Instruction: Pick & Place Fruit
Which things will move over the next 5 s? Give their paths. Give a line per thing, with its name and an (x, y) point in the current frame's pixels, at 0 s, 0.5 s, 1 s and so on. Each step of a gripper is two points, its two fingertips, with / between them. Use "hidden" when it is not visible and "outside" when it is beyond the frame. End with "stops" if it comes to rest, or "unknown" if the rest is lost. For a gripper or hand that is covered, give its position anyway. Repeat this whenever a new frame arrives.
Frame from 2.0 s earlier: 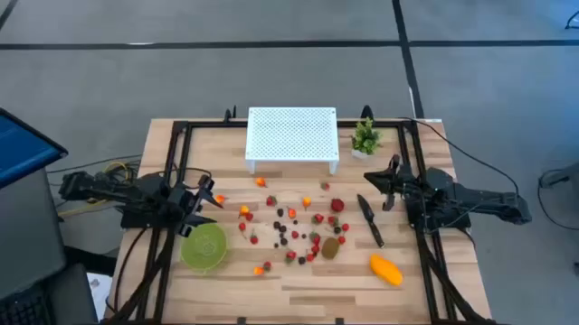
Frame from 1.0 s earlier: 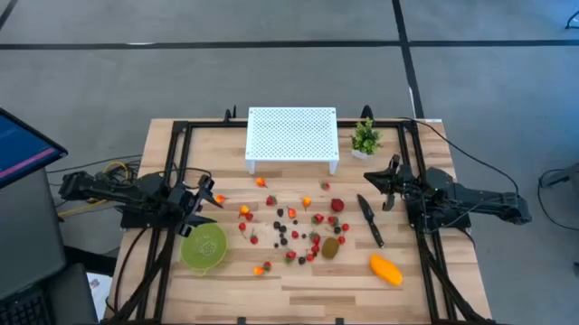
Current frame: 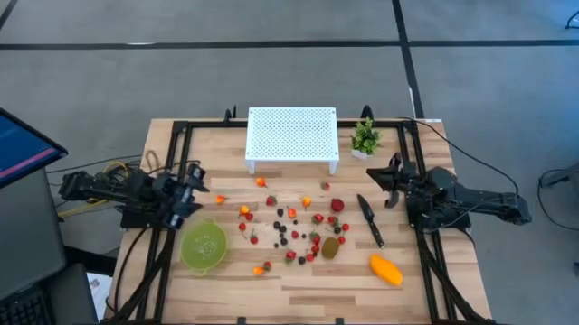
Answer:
green colander: (204, 246) (204, 246) (204, 246) (204, 246) (204, 246) (204, 246) (204, 246) (204, 246) (209, 250) (218, 250) (241, 230)
robot's left gripper: (208, 190)/(202, 204) (200, 164)/(196, 178) (244, 185)/(241, 198) (240, 192)/(238, 203) (230, 204)/(229, 214) (222, 220)/(220, 231) (222, 225)/(219, 235) (221, 224)/(217, 235) (220, 228)/(219, 231) (221, 232)/(221, 232) (242, 210)/(242, 210)
robot's right gripper: (366, 171)/(366, 170) (387, 159)/(386, 158) (376, 169)/(376, 168) (369, 164)/(369, 163) (340, 171)/(340, 171) (333, 173)/(333, 173) stops

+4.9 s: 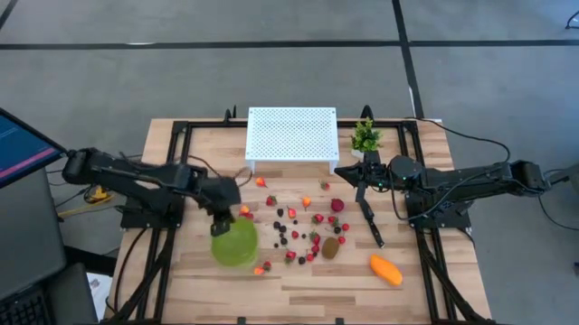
green colander: (234, 241) (268, 185) (281, 128) (275, 112) (273, 120) stops
robot's left gripper: (236, 219)/(236, 219) (260, 163)/(260, 163) (267, 115)/(267, 115) (259, 109)/(259, 109) (257, 115)/(257, 115) (256, 117)/(256, 117) (256, 117)/(257, 117) (256, 114)/(260, 115) (242, 90)/(248, 94) (205, 63)/(211, 69) (197, 62)/(203, 68)
robot's right gripper: (334, 170)/(334, 170) (334, 170)/(334, 170) (334, 167)/(334, 167) (335, 167)/(335, 166) (335, 168)/(335, 168) (335, 168)/(335, 168) (335, 168)/(335, 168) (335, 168)/(335, 168) (334, 161)/(334, 160) (321, 142)/(323, 133) (294, 148)/(295, 133)

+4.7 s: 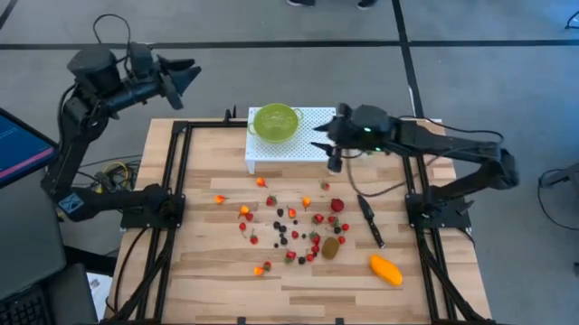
green colander: (275, 123) (275, 122) (275, 121) (275, 120) (277, 120) (288, 118) (302, 121) (313, 125) (314, 126) stops
robot's right gripper: (310, 143)/(313, 131) (287, 150)/(287, 137) (283, 151)/(282, 140) (280, 146)/(280, 136) (283, 141)/(283, 133) (289, 141)/(289, 140) (304, 141)/(304, 141) (315, 143)/(315, 143) (317, 144)/(317, 144) (315, 149)/(315, 148) (316, 153)/(316, 145)

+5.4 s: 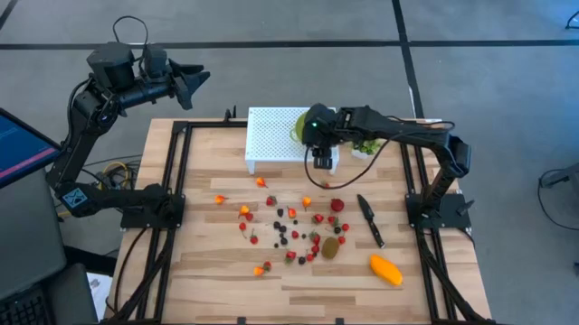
robot's left gripper: (205, 68)/(210, 74) (205, 68)/(210, 74) (205, 76)/(211, 82) (219, 92)/(223, 99) (253, 135)/(255, 142) (267, 160)/(268, 167) (268, 162)/(269, 170) (268, 158)/(269, 165) stops
robot's right gripper: (311, 149)/(312, 137) (318, 149)/(319, 138) (340, 168)/(341, 162) (352, 201)/(352, 196) (348, 221)/(348, 216) (346, 213)/(346, 209) (334, 219)/(333, 215) (334, 210)/(334, 206) (326, 220)/(327, 209) stops

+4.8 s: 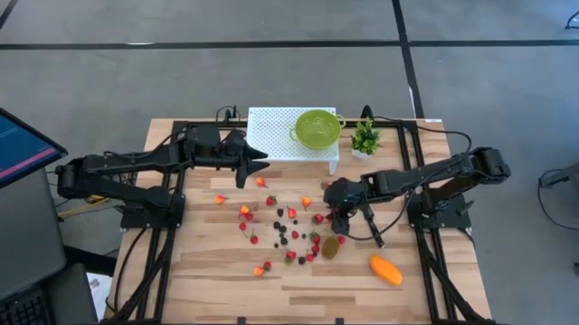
red strawberry: (331, 218) (330, 218) (333, 220) (333, 220) (333, 220) (326, 218) (317, 215) (308, 167) (313, 131) stops
robot's right gripper: (325, 217)/(327, 208) (325, 218)/(327, 210) (334, 227)/(337, 219) (337, 224)/(340, 219) (337, 223)/(338, 220) (338, 223)/(338, 223) (325, 219)/(325, 219) (313, 170)/(313, 170) (320, 131)/(320, 131) stops

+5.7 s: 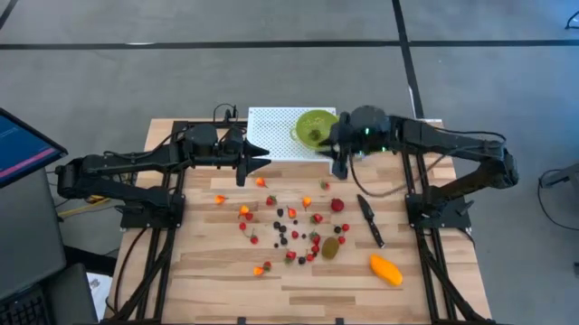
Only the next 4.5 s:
robot's right gripper: (315, 153)/(316, 148) (322, 193)/(323, 189) (315, 192)/(319, 187) (309, 196)/(318, 187) (308, 190)/(317, 182) (306, 189)/(314, 180) (312, 182)/(321, 175) (314, 183)/(322, 176) (317, 182)/(318, 182) (317, 183)/(317, 183)

